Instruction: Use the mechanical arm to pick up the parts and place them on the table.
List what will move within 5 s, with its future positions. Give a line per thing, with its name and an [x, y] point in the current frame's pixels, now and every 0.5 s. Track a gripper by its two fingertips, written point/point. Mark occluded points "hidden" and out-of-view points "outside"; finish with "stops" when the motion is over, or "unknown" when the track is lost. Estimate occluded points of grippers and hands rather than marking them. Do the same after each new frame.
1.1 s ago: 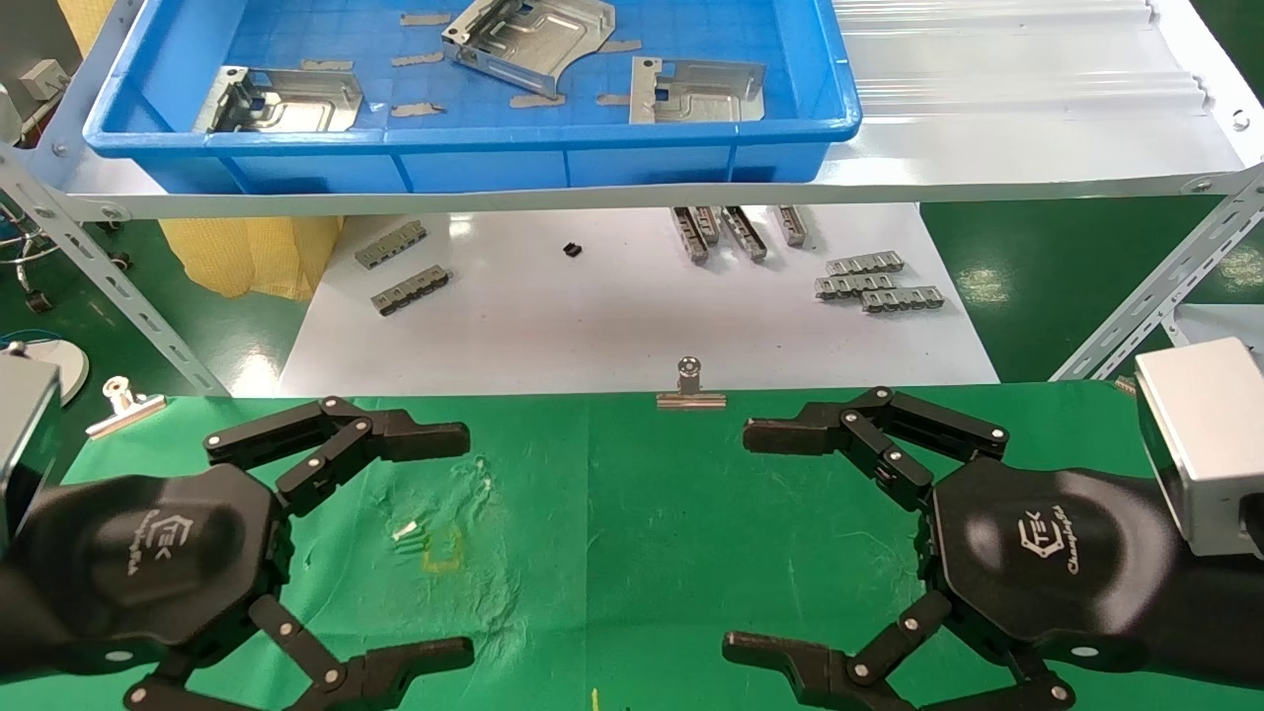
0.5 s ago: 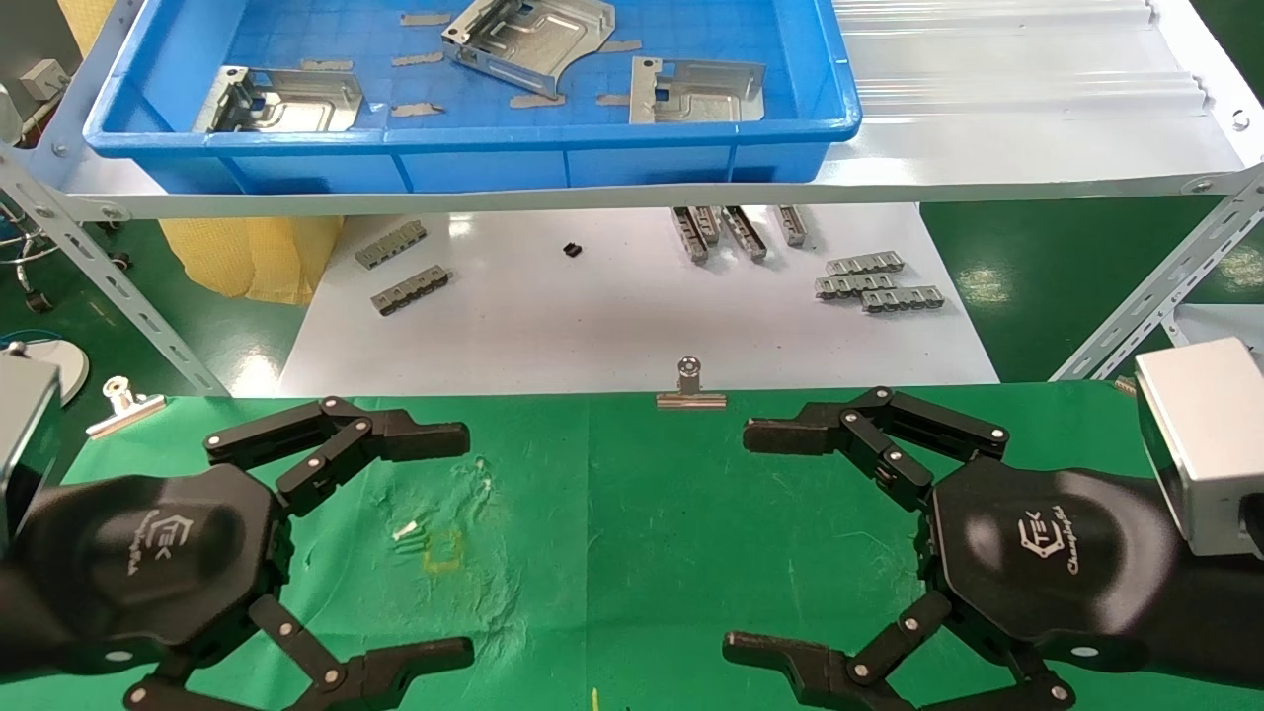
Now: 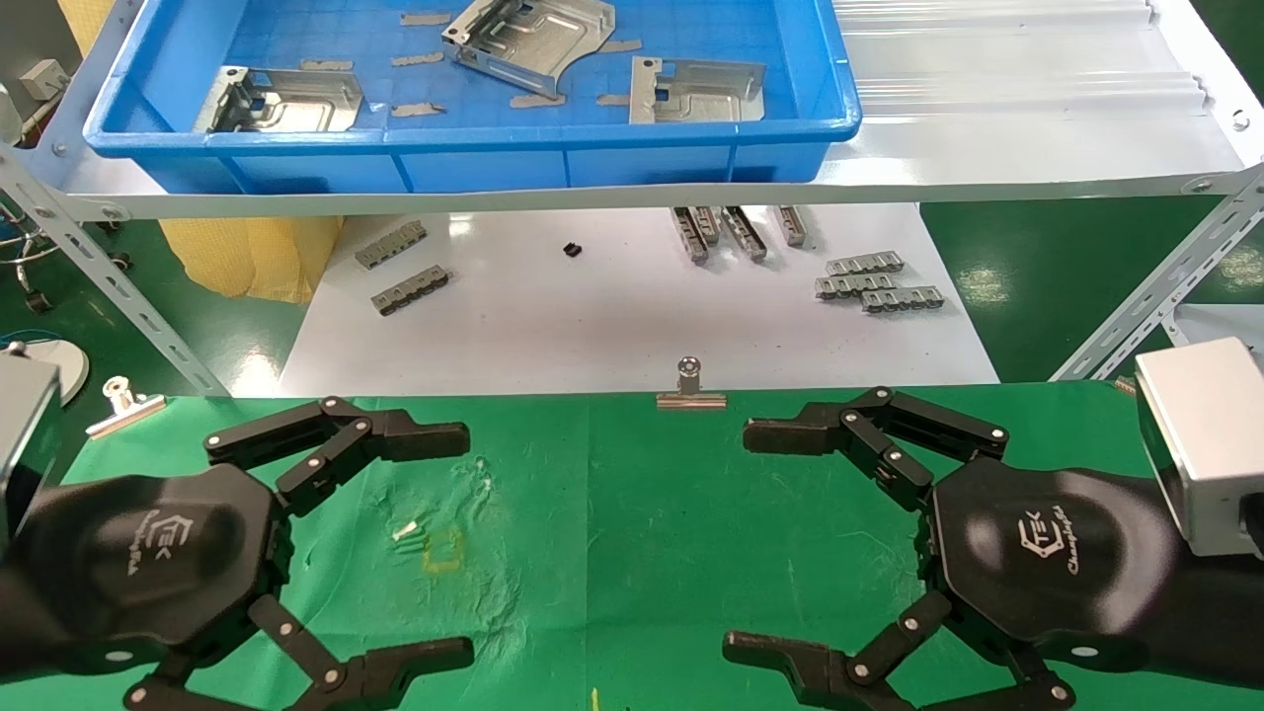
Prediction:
silver metal plate with curved cutout: [529, 38] [529, 38] [529, 38] [529, 38] [529, 38] [529, 38] [529, 38] [529, 38] [529, 38] [535, 26] [557, 34]
robot's left gripper: [467, 624]/[462, 449] [467, 624]/[462, 449] [467, 624]/[462, 449] [467, 624]/[462, 449] [467, 606]/[461, 433] [488, 259]/[450, 145] [511, 18]/outside [526, 15]/outside [515, 19]/outside [506, 2]/outside outside
robot's right gripper: [739, 653]/[744, 440] [739, 653]/[743, 441] [729, 635]/[734, 451] [708, 588]/[713, 483] [702, 548]/[703, 518] [701, 538]/[702, 527] [701, 542]/[702, 522] [705, 574]/[709, 494] [723, 626]/[729, 457] [738, 650]/[742, 442] [739, 653]/[744, 440]

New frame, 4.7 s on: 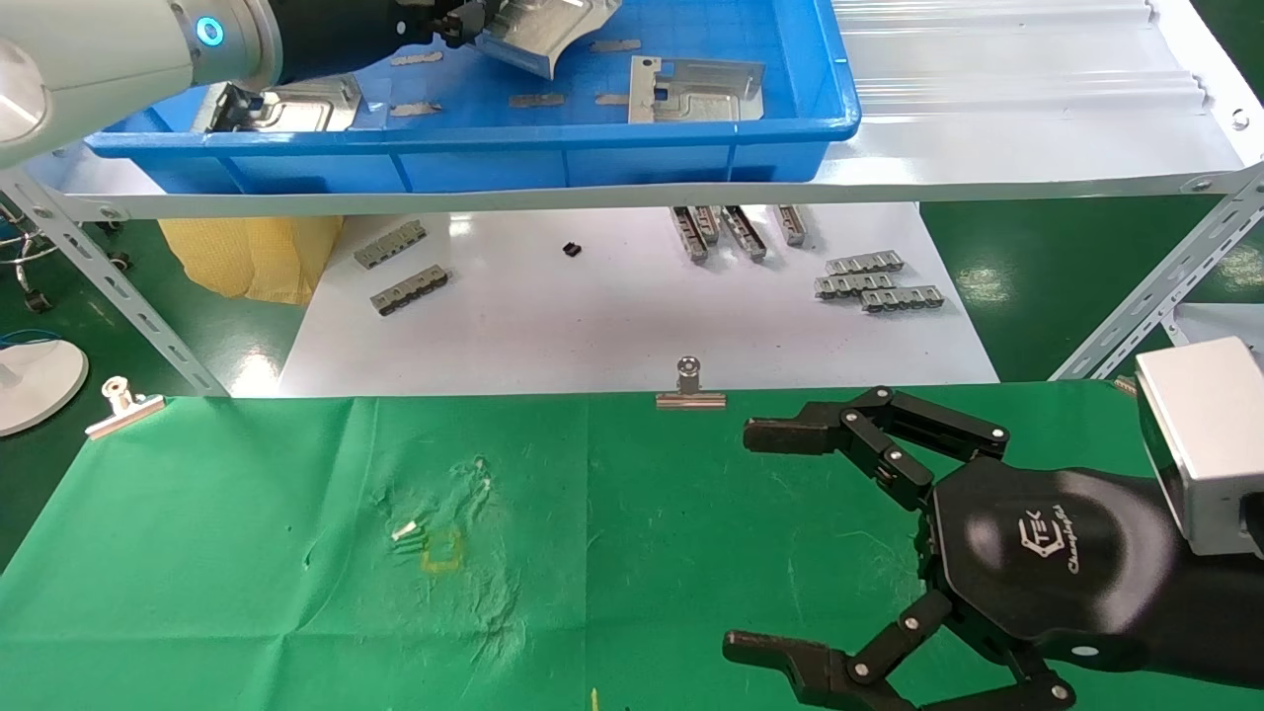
silver metal plate with curved cutout: [539, 16] [572, 50] [525, 221] [466, 403] [445, 498] [433, 552] stops
robot's left gripper: outside outside [494, 132]/[489, 115] [449, 395]/[447, 380] [431, 490]/[432, 477] [445, 491]/[446, 471] [457, 477]/[450, 430] [464, 486]/[450, 407] [477, 479]/[458, 386] [479, 487]/[458, 380] [472, 545]/[458, 406]

